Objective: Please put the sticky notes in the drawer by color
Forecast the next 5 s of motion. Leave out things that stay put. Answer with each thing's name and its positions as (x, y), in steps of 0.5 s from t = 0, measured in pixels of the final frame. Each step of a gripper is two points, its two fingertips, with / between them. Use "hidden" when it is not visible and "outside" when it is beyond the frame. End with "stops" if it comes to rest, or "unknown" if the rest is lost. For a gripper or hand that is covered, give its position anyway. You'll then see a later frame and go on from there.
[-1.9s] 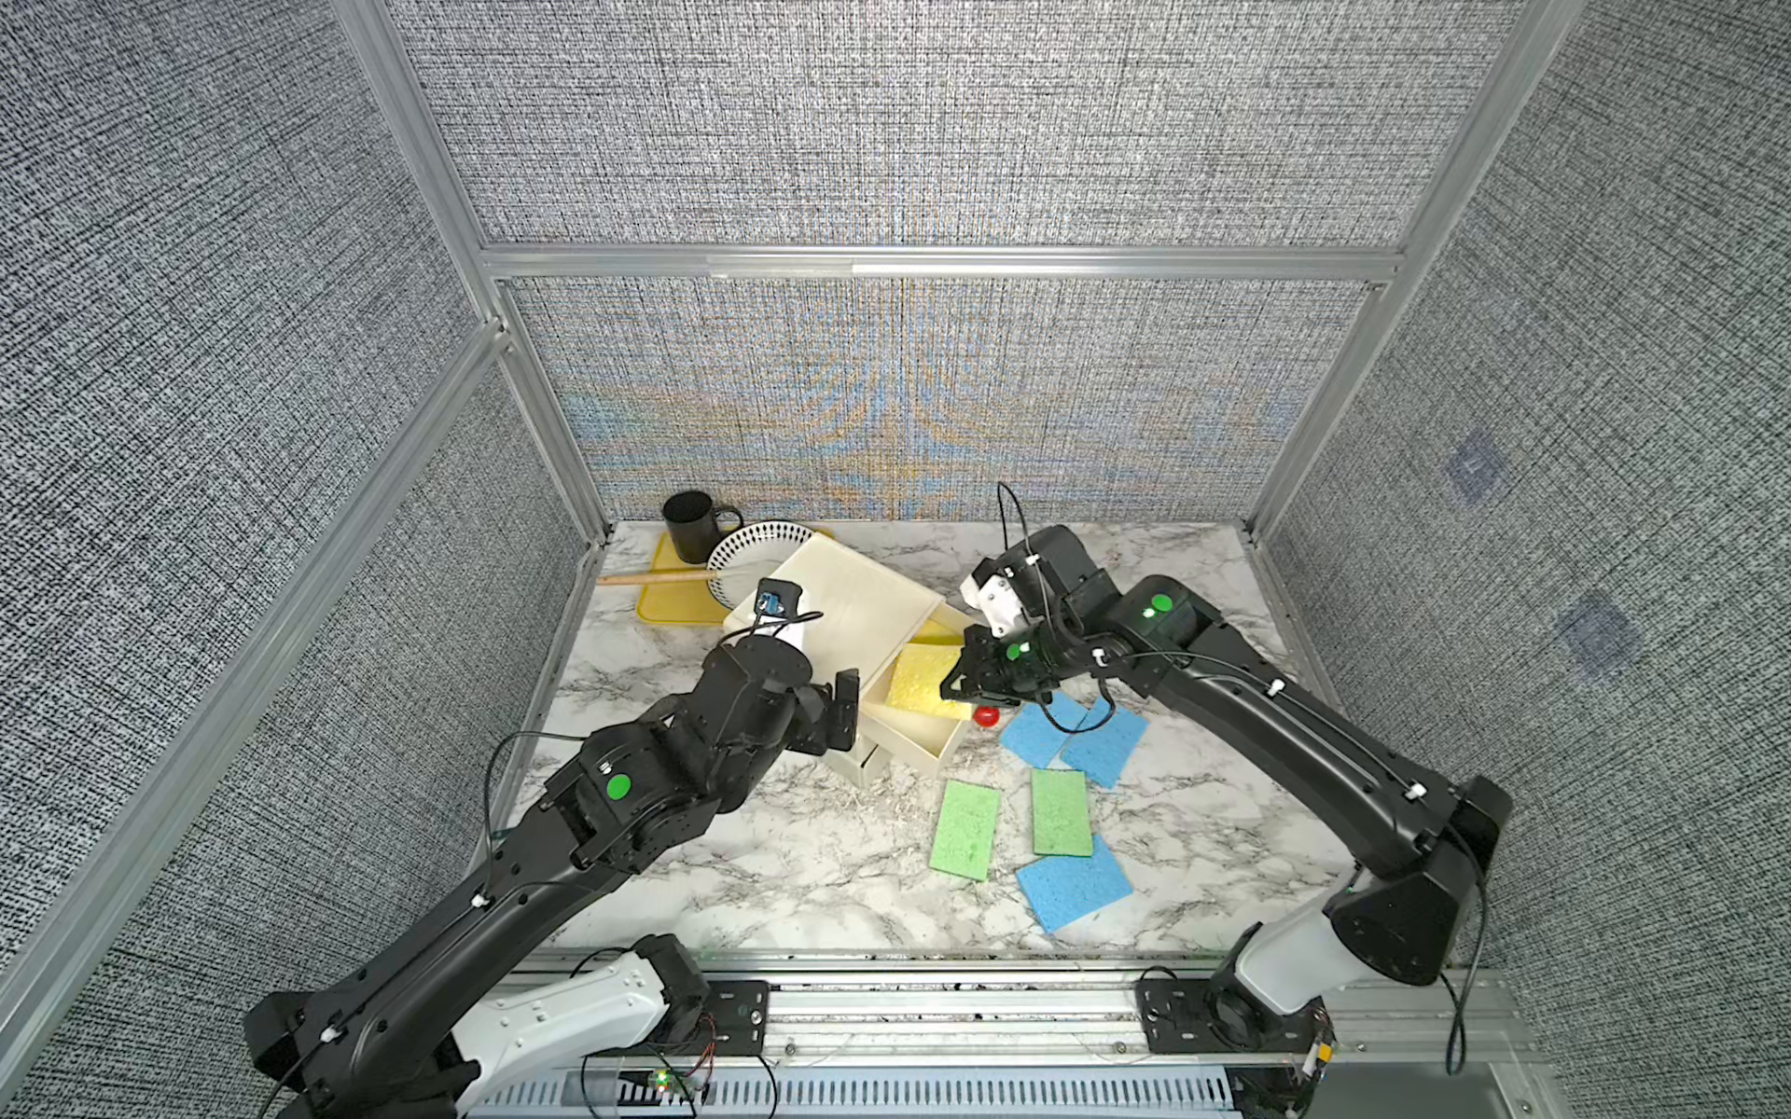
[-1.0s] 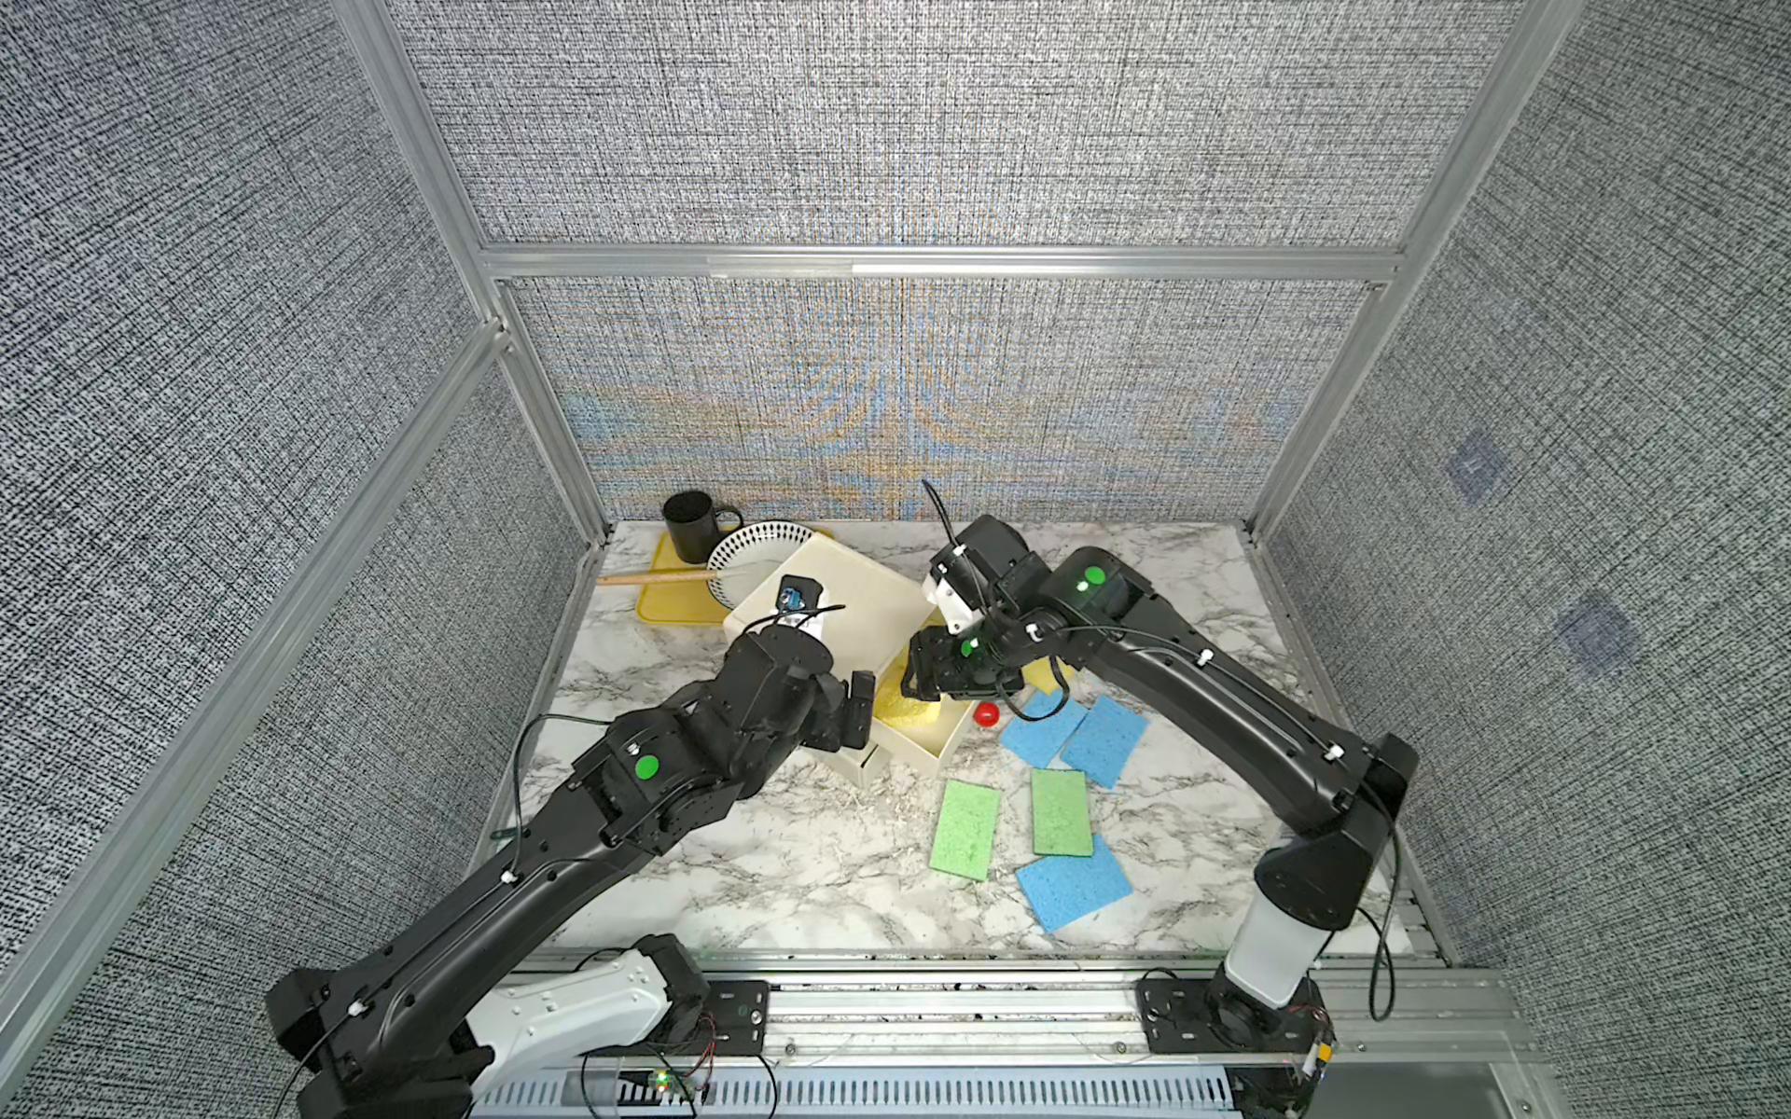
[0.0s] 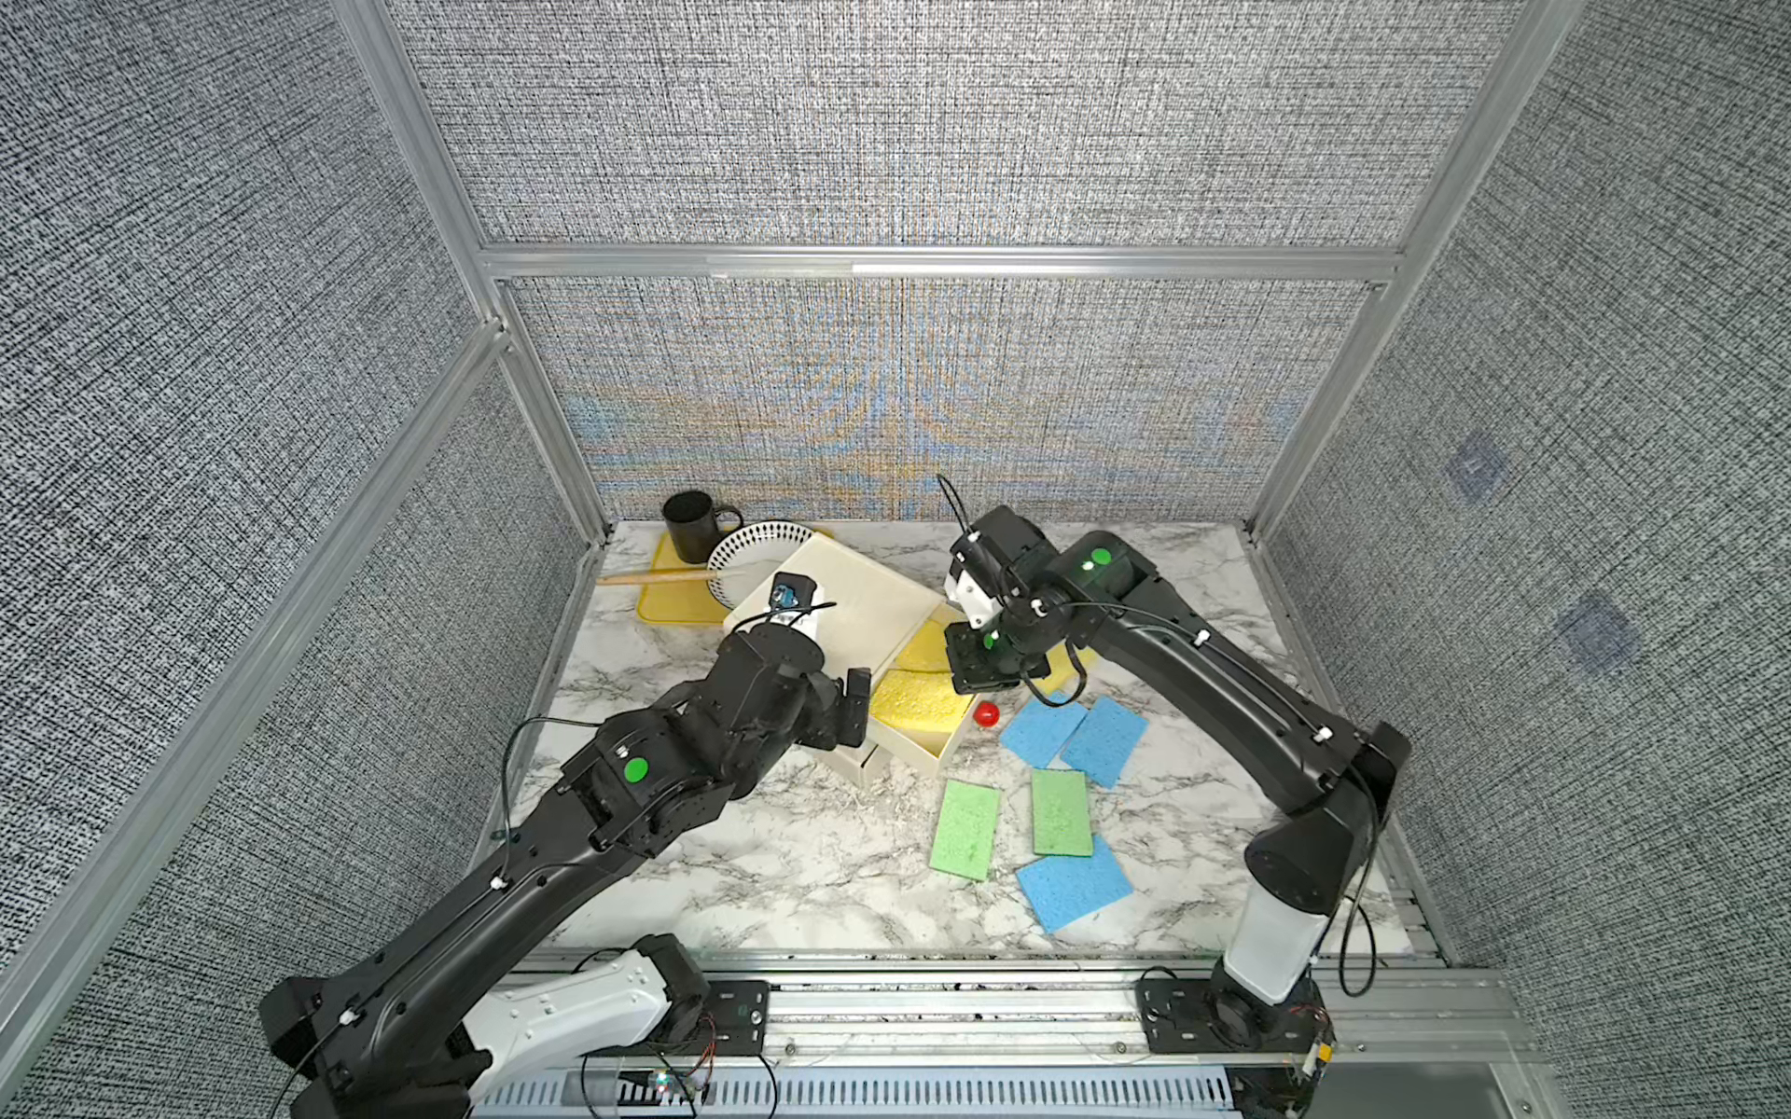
yellow sticky note: (1055, 657) (1055, 657) (1055, 657) (1055, 658) (1051, 661) (1029, 667) (1008, 673) (988, 680) (929, 655) (884, 655) (890, 652)
robot's left gripper: (781, 657)/(866, 675) (778, 661)/(862, 678) (791, 660)/(876, 681) (819, 650)/(901, 673) (822, 651)/(903, 676) (853, 630)/(931, 663) (924, 629)/(993, 663) (989, 657)/(991, 658) (916, 637)/(919, 636) (869, 645)/(871, 643) (875, 642)/(877, 640)
robot's right gripper: (958, 683)/(959, 683) (930, 698)/(930, 698) (1098, 617)/(1141, 636) (1055, 648)/(1089, 670) (1060, 674)/(1071, 682) (1081, 602)/(1082, 602) (1031, 666)/(1032, 665) (1003, 697)/(1016, 687) (1024, 657)/(1057, 664) (942, 672)/(967, 684) (914, 673)/(919, 675)

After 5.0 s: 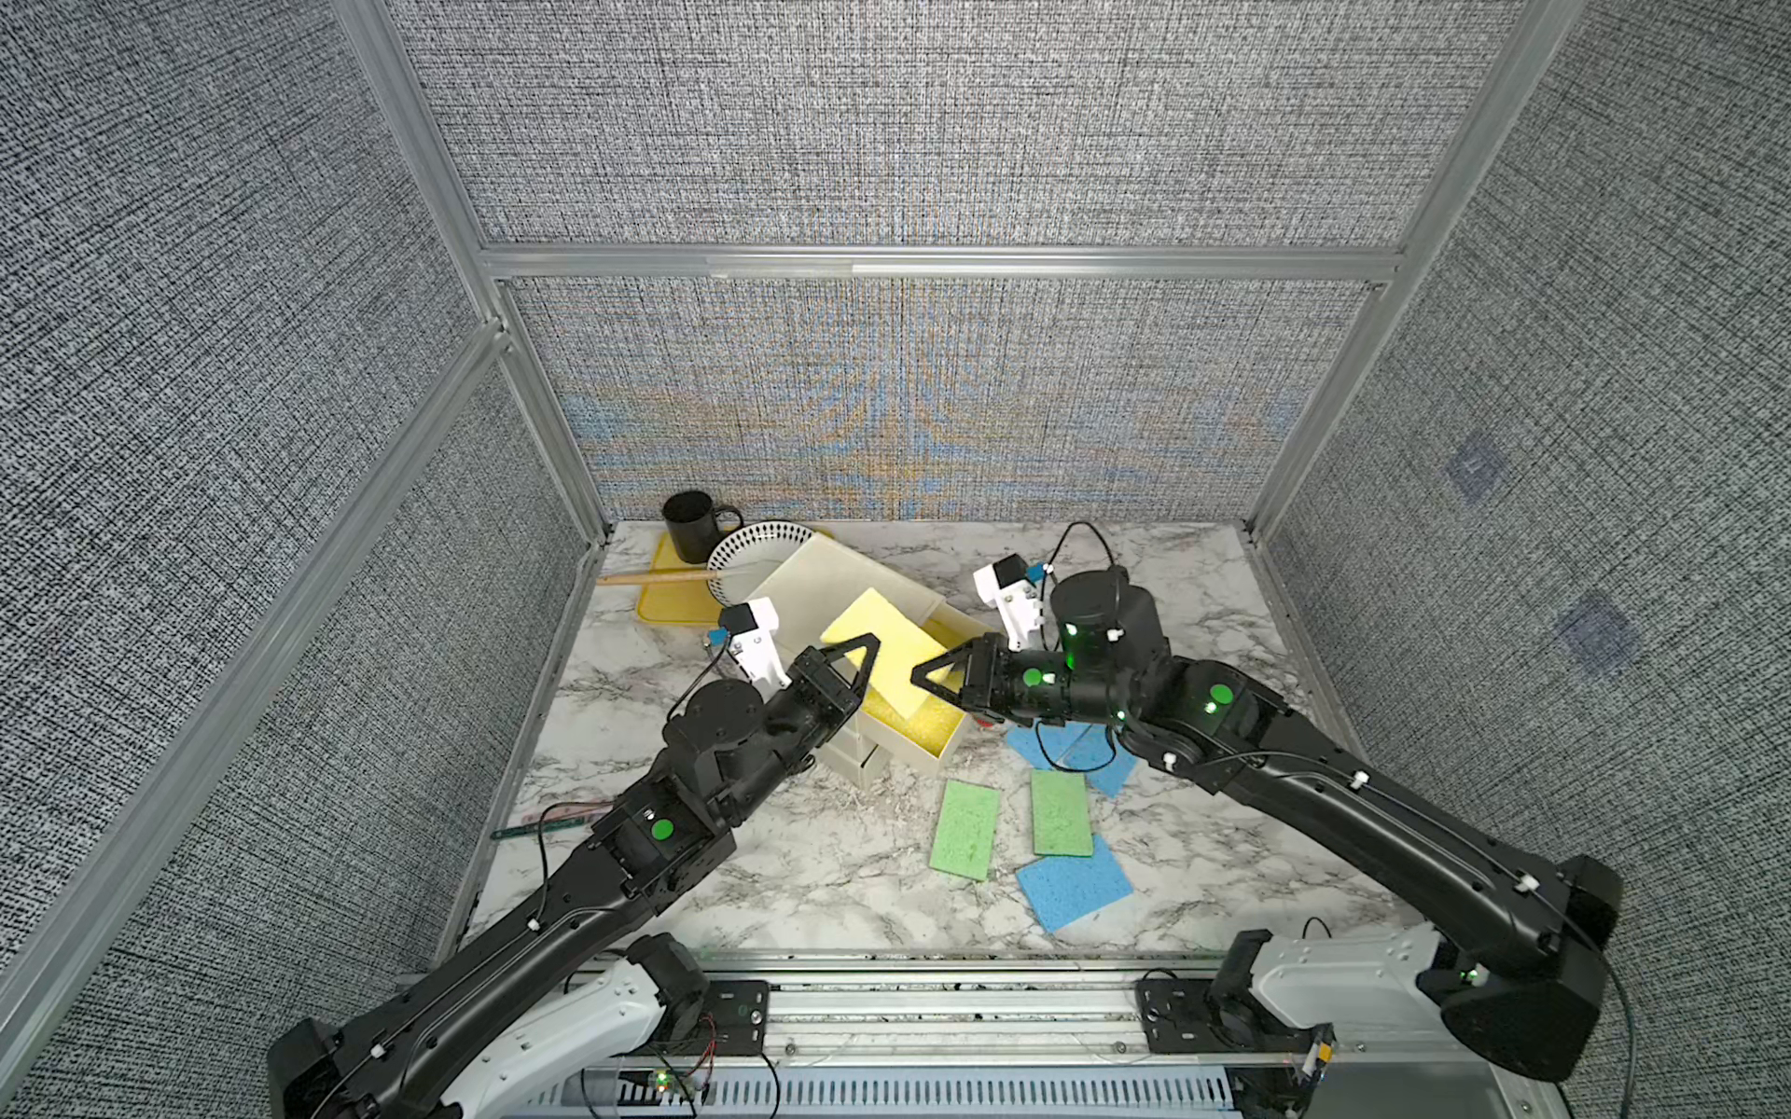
yellow sticky note: (890, 652) (972, 648) (973, 660) (946, 664) (947, 657) (947, 659) (946, 660) hidden hidden hidden hidden
cream drawer with red knob: (937, 685) (937, 685) (937, 685) (937, 685) (937, 685) (937, 685) (937, 685) (895, 663) (854, 641) stops
robot's left gripper: (875, 642)/(877, 640) (778, 653)/(833, 629) (758, 674)/(827, 666) (760, 675)/(832, 672) (768, 662)/(843, 663) (757, 655)/(837, 651) (809, 630)/(879, 625) (844, 649)/(908, 639) stops
robot's right gripper: (914, 673)/(919, 675) (1021, 646)/(1022, 647) (992, 681)/(993, 682) (965, 664)/(967, 666) (941, 632)/(961, 649) (969, 634)/(1010, 651) (1018, 710)/(1040, 718) (950, 653)/(955, 655) (943, 673)/(967, 680) (926, 699)/(940, 707) (900, 698)/(911, 706)

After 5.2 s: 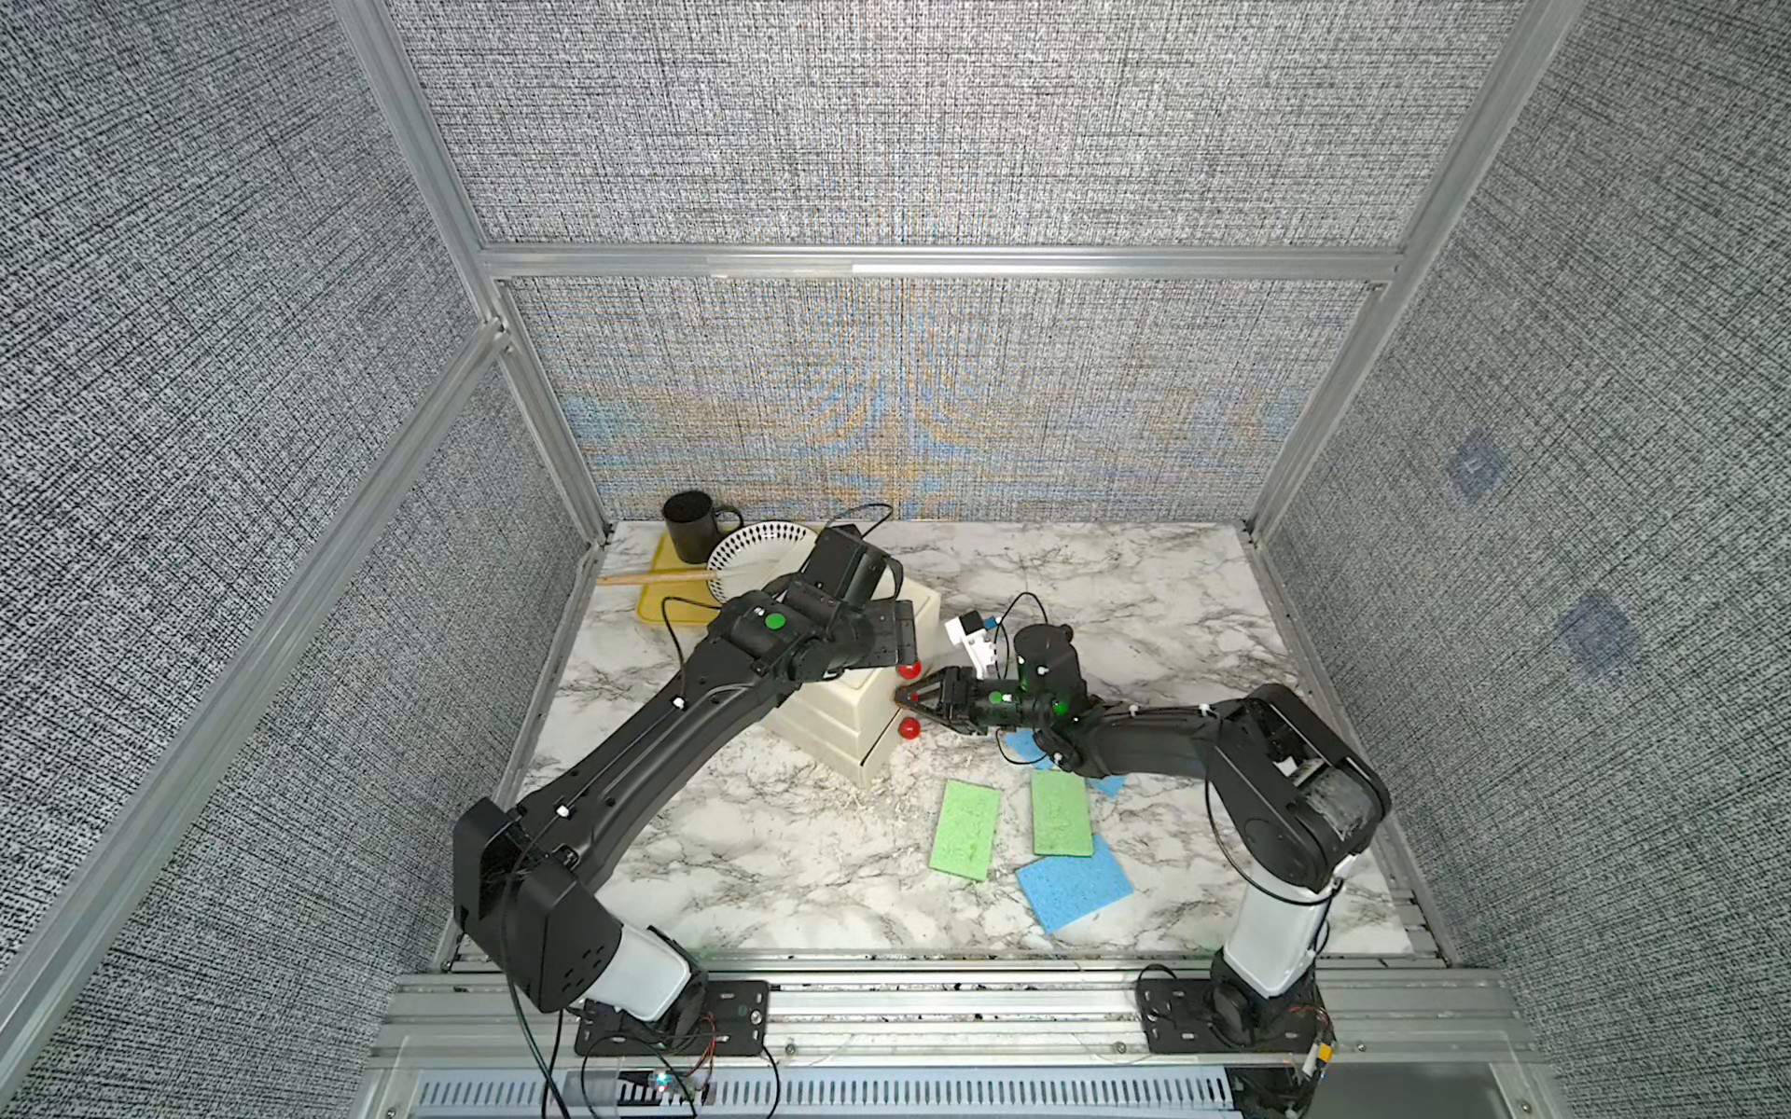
blue sticky note: (1108, 747) (1108, 747) (1108, 747) (1108, 747) (1108, 747) (1109, 747) (1113, 725) (1066, 631) (1006, 654) (982, 666) (966, 660)
cream drawer with red knob: (859, 674) (859, 674) (895, 697) (918, 711) stops
robot's left gripper: (848, 640)/(912, 634) (846, 639)/(909, 634) (839, 642)/(904, 635) (837, 640)/(903, 635) (826, 656)/(904, 665) (836, 663)/(912, 681) (858, 661)/(931, 681) (913, 636)/(979, 663) (958, 635)/(1008, 653) (992, 653)/(996, 654) (969, 642)/(972, 642)
robot's right gripper: (896, 695)/(907, 703) (897, 694)/(903, 698) (932, 723)/(941, 725) (1016, 709)/(1046, 720) (1115, 766)/(1153, 793) (1097, 763)/(1124, 781) (1126, 731)/(1128, 732) (1066, 662)/(1067, 662) (1004, 689)/(1005, 688) (990, 693)/(991, 692) (1022, 650)/(1066, 642)

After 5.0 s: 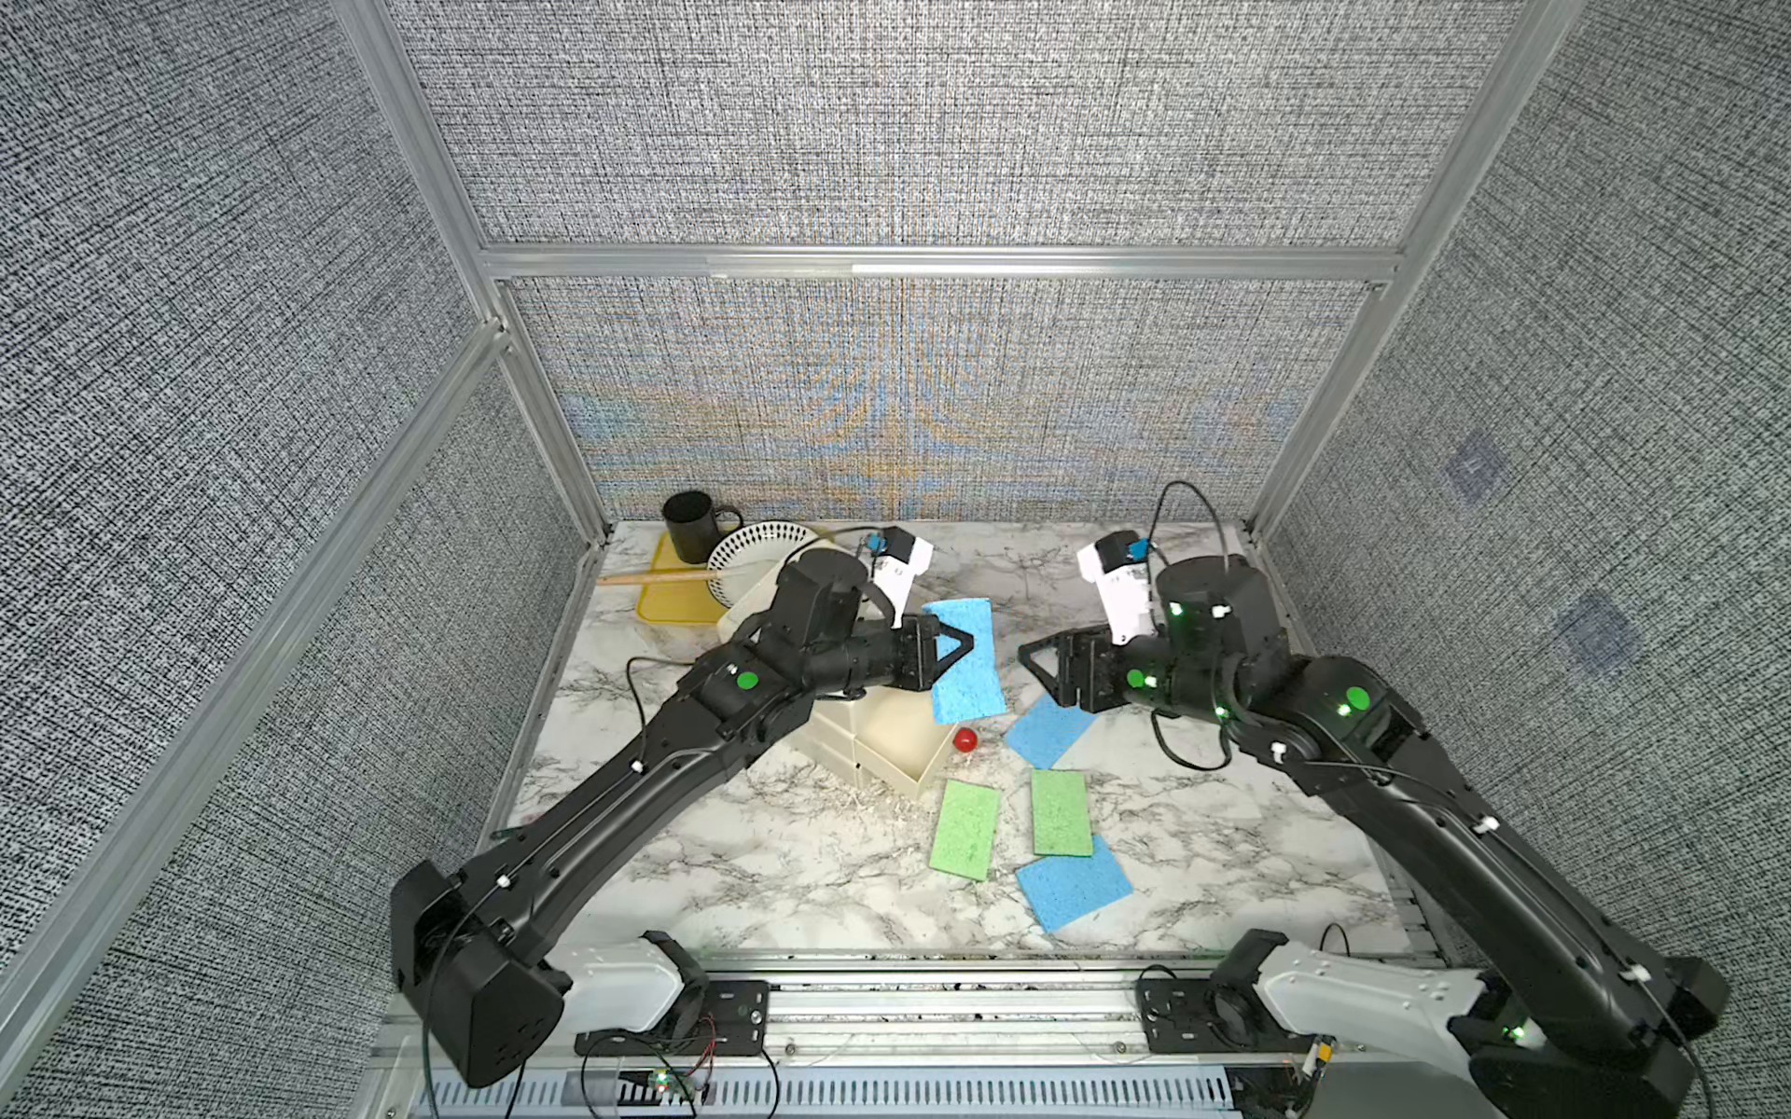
blue sticky note: (966, 660) (926, 621) (922, 611) (936, 610) (1014, 633) (977, 685) (941, 682) stops
robot's left gripper: (969, 642)/(972, 642) (922, 602)/(924, 601) (917, 592)/(919, 591) (920, 595)/(934, 584) (804, 601)/(877, 593) (818, 618)/(899, 621) (804, 629)/(885, 635) stops
robot's right gripper: (1022, 650)/(1067, 642) (1007, 641)/(1032, 661) (958, 622)/(973, 645) (958, 624)/(960, 625) (1052, 650)/(1054, 651) (998, 690)/(1000, 691) (952, 680)/(954, 681) (927, 669)/(945, 682) (961, 681)/(986, 688) (1062, 688)/(1088, 700) (1056, 726)/(1085, 742)

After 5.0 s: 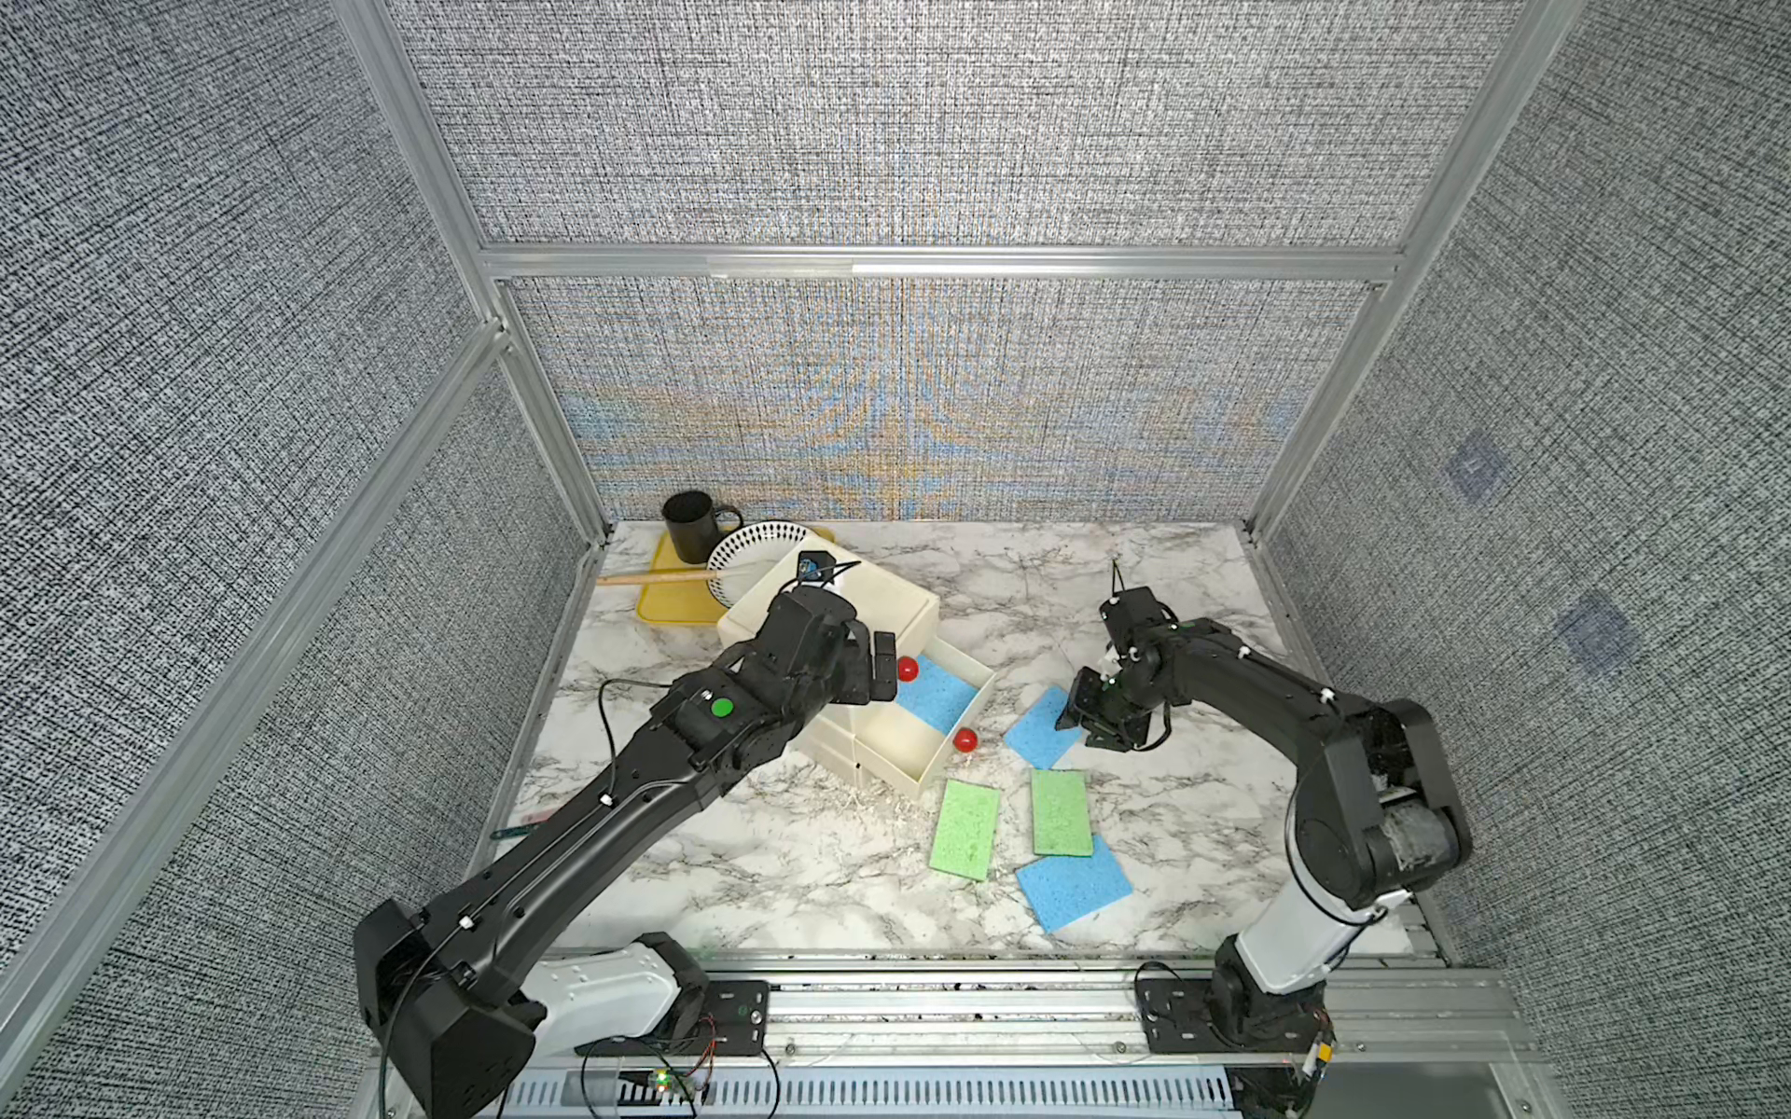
blue sticky note: (1049, 727) (1047, 727) (1047, 671) (1019, 598) (964, 625) (935, 612) (916, 586) (906, 568) (904, 568) (964, 596) (955, 680)
robot's left gripper: (810, 641)/(891, 645) (815, 649)/(894, 656) (835, 650)/(912, 664) (894, 612)/(966, 629) (945, 607)/(986, 615) (957, 591)/(961, 591) (896, 564)/(897, 562) (900, 546)/(901, 544) (902, 545)/(906, 539) (807, 583)/(879, 569) (799, 606)/(877, 607)
robot's right gripper: (1056, 726)/(1085, 742) (1050, 741)/(1073, 753) (1059, 685)/(1061, 686) (1026, 609)/(1028, 609) (981, 645)/(982, 645) (998, 595)/(1053, 582) (977, 590)/(1003, 605) (943, 576)/(958, 599) (931, 587)/(931, 588) (1032, 608)/(1034, 609) (1001, 694)/(1003, 695)

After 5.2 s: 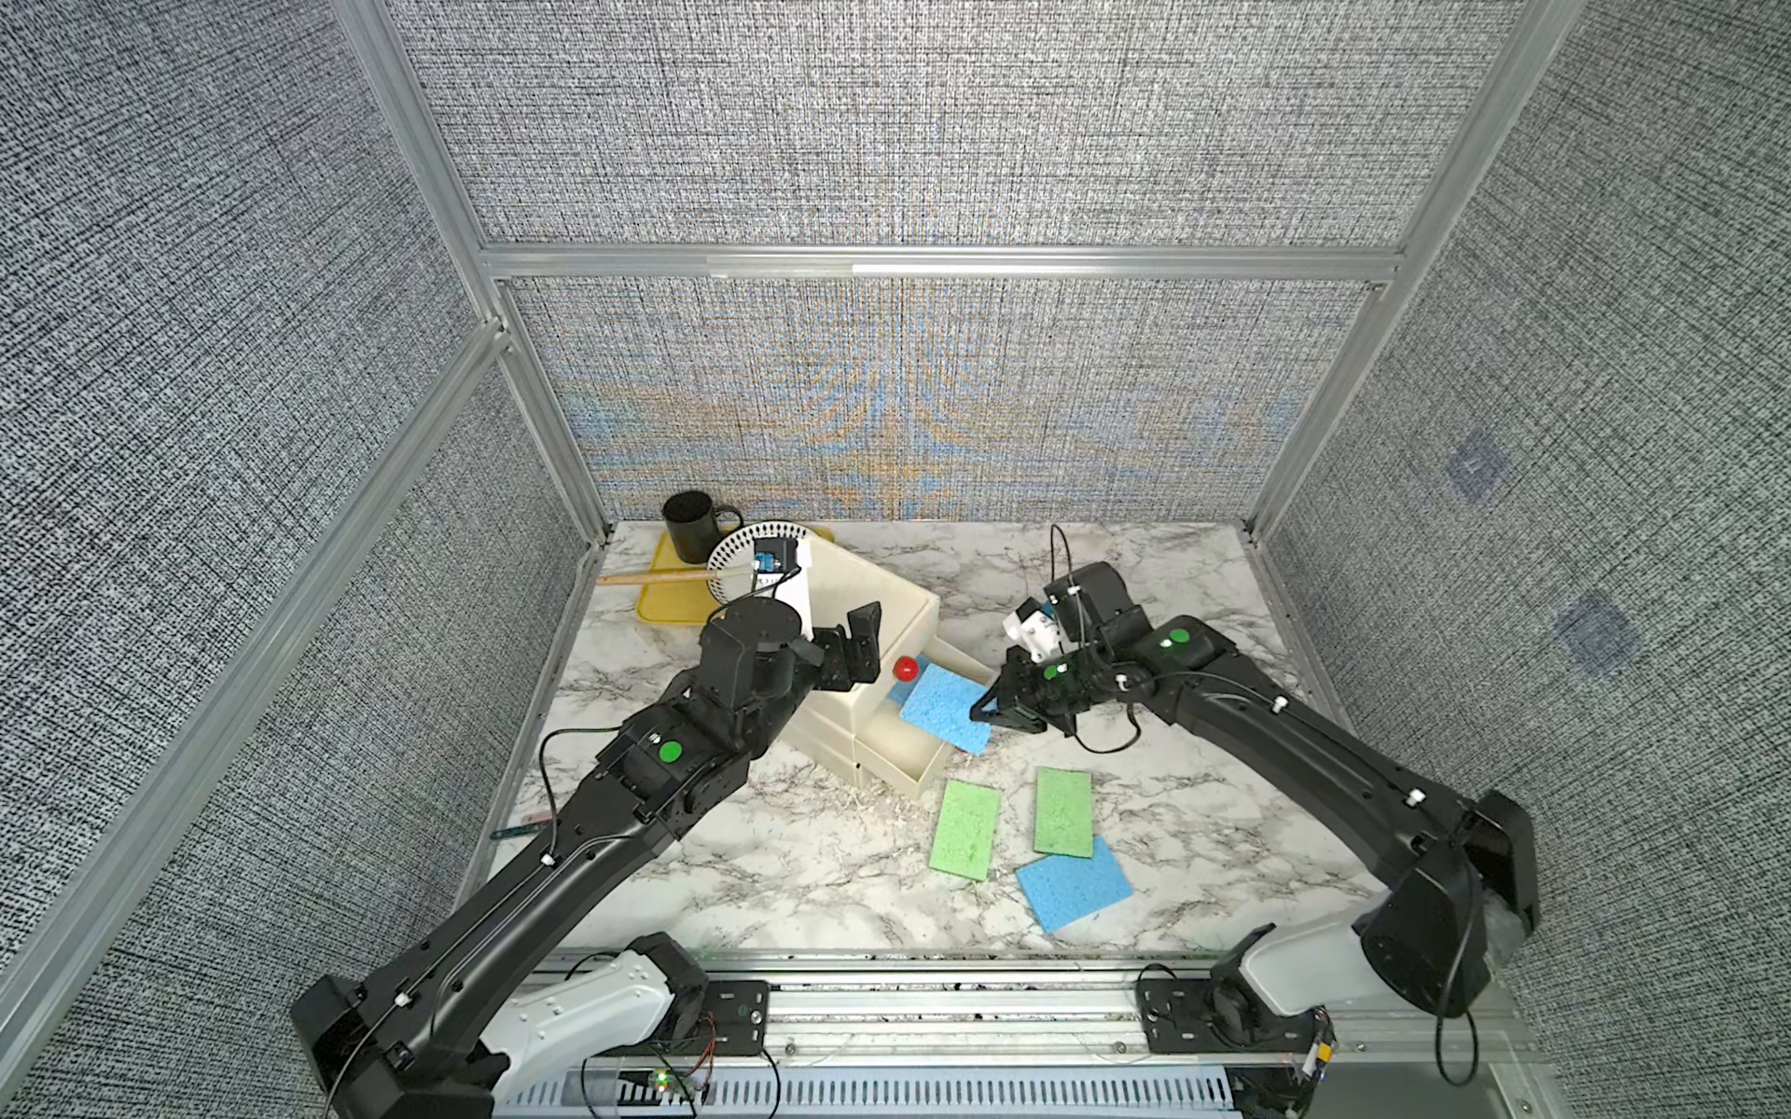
blue sticky note: (951, 708) (912, 719) stops
robot's left gripper: (800, 605)/(878, 608) (790, 611)/(868, 615) (783, 608)/(863, 613) (788, 608)/(867, 612) (784, 608)/(863, 610) (781, 613)/(861, 615) (781, 615)/(861, 617) (781, 615)/(861, 617) (797, 618)/(875, 634) (819, 636)/(892, 661) (824, 638)/(897, 664)
robot's right gripper: (973, 713)/(975, 714) (926, 719)/(928, 719) (905, 716)/(907, 717) (908, 702)/(941, 705) (958, 681)/(971, 683) (940, 698)/(940, 698) (922, 716)/(922, 716) (933, 661)/(960, 666) (1077, 778)/(1114, 793) (1088, 904)/(1128, 927) (1072, 895)/(1109, 918)

